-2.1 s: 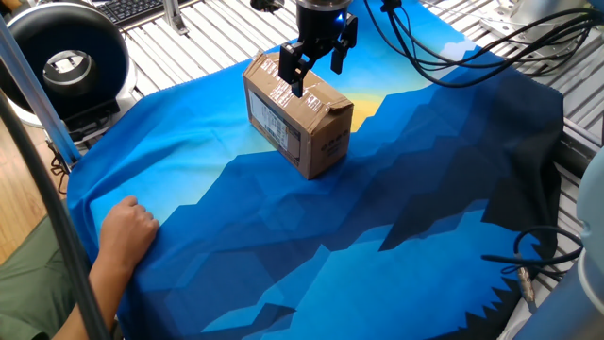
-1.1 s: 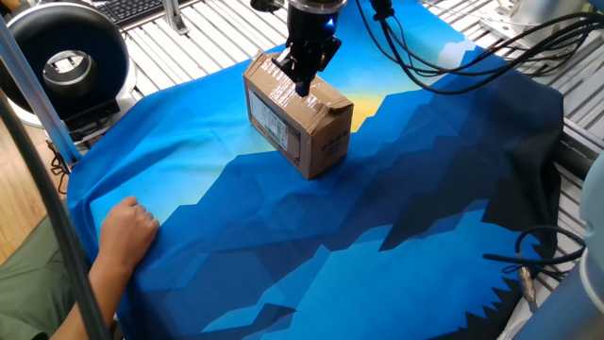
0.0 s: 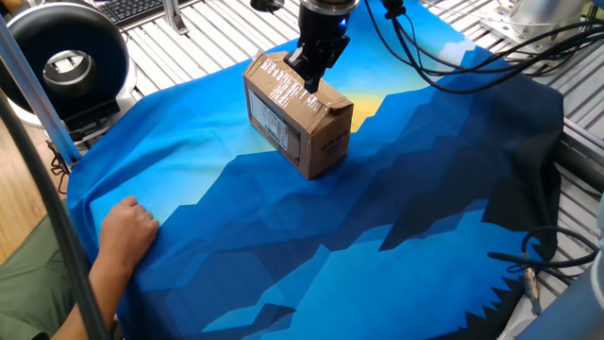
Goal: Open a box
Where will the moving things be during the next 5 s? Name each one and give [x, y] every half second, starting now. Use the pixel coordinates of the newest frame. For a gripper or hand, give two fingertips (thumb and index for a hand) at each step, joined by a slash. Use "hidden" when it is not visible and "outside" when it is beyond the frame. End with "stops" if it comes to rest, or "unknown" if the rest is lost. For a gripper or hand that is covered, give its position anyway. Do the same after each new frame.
gripper: [306, 90]/[307, 90] [302, 90]/[302, 90] [290, 88]/[290, 88] [264, 89]/[265, 88] [251, 90]/[252, 89] [246, 86]/[247, 85] [245, 82]/[245, 82] [249, 77]/[250, 77] [274, 71]/[275, 70] [295, 74]/[295, 74] [301, 79]/[301, 79]

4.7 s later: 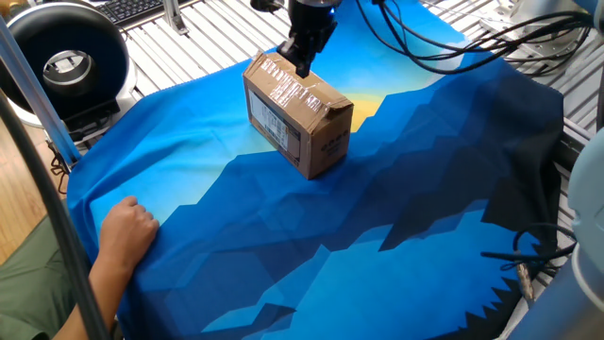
human hand: [131, 199]/[141, 209] [131, 199]/[141, 209] [131, 199]/[141, 209] [131, 199]/[141, 209] [131, 199]/[141, 209] [131, 199]/[141, 209] [131, 199]/[141, 209] [131, 199]/[141, 209] [131, 199]/[141, 209] [229, 156]/[242, 157] [290, 132]/[303, 135]
gripper: [297, 75]/[298, 75] [302, 81]/[302, 81] [299, 88]/[300, 87] [282, 96]/[282, 96] [258, 102]/[258, 101] [247, 110]/[248, 110] [245, 113]/[245, 113] [258, 111]/[258, 111] [268, 104]/[268, 103] [278, 99]/[278, 99] [287, 94]/[288, 93]

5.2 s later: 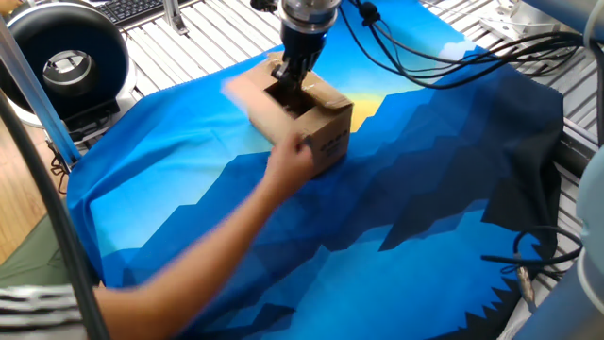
brown cardboard box: [295, 113] [295, 112] [294, 110] [294, 110] [294, 110] [300, 105] stops
gripper: [289, 93]/[289, 93] [296, 88]/[297, 87] [299, 85]/[300, 84] [287, 92]/[287, 92] [287, 94]/[288, 94] [308, 76]/[309, 76] [323, 67]/[323, 67] [321, 70]/[321, 70] [336, 66]/[337, 65] [326, 67]/[327, 67] [315, 70]/[315, 69]

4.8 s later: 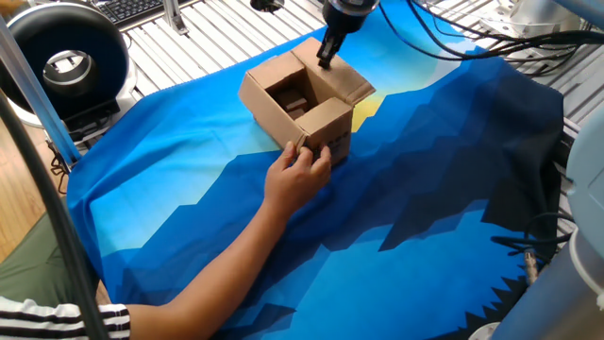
human hand: [291, 144]/[304, 148] [286, 139]/[303, 144] [286, 140]/[307, 145] [290, 141]/[308, 144] [295, 142]/[309, 143] [299, 142]/[311, 141] [318, 135]/[327, 130] [337, 110]/[348, 102] [340, 109]/[354, 103] [338, 131]/[351, 128] [319, 171]/[330, 170]
gripper: [318, 68]/[319, 68] [312, 71]/[313, 71] [317, 73]/[317, 73] [309, 83]/[309, 83] [297, 96]/[297, 96] [308, 85]/[309, 84] [329, 62]/[330, 61] [325, 65]/[325, 65] [317, 69]/[318, 69] [321, 70]/[321, 69] [308, 83]/[308, 82]

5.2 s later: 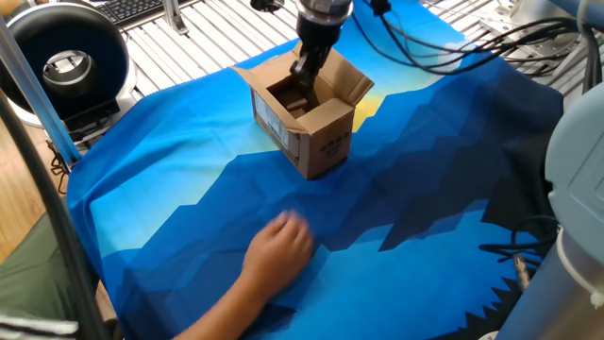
brown cardboard box: [304, 110] [304, 110] [304, 110] [311, 121] [314, 125] [314, 123] stops
human hand: [284, 214]/[293, 213] [277, 230]/[285, 231] [277, 230]/[285, 231] [277, 229]/[286, 231] [229, 129]/[240, 117] [246, 111]/[248, 100] [268, 126]/[257, 123] [282, 144]/[267, 141] [293, 161]/[286, 161] stops
gripper: [301, 92]/[301, 92] [295, 107]/[295, 107] [299, 115]/[299, 114] [310, 126]/[310, 125] [320, 122]/[320, 122] [331, 115]/[331, 114] [342, 116]/[342, 116] [338, 131]/[338, 130] [334, 137]/[334, 137] [342, 134]/[342, 133] [337, 141]/[337, 141]

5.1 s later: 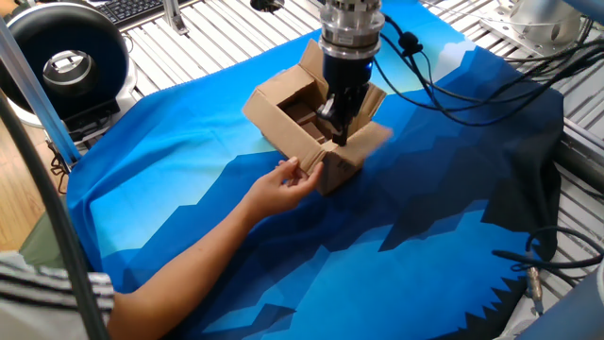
gripper: [335, 142]/[335, 142] [334, 141]/[334, 141] [330, 124]/[330, 124] [314, 111]/[314, 111] [300, 104]/[300, 104] [292, 105]/[293, 104] [292, 101]/[292, 100] [283, 99]/[283, 99] [280, 102]/[281, 101] [281, 106]/[281, 106] [286, 109]/[286, 109]

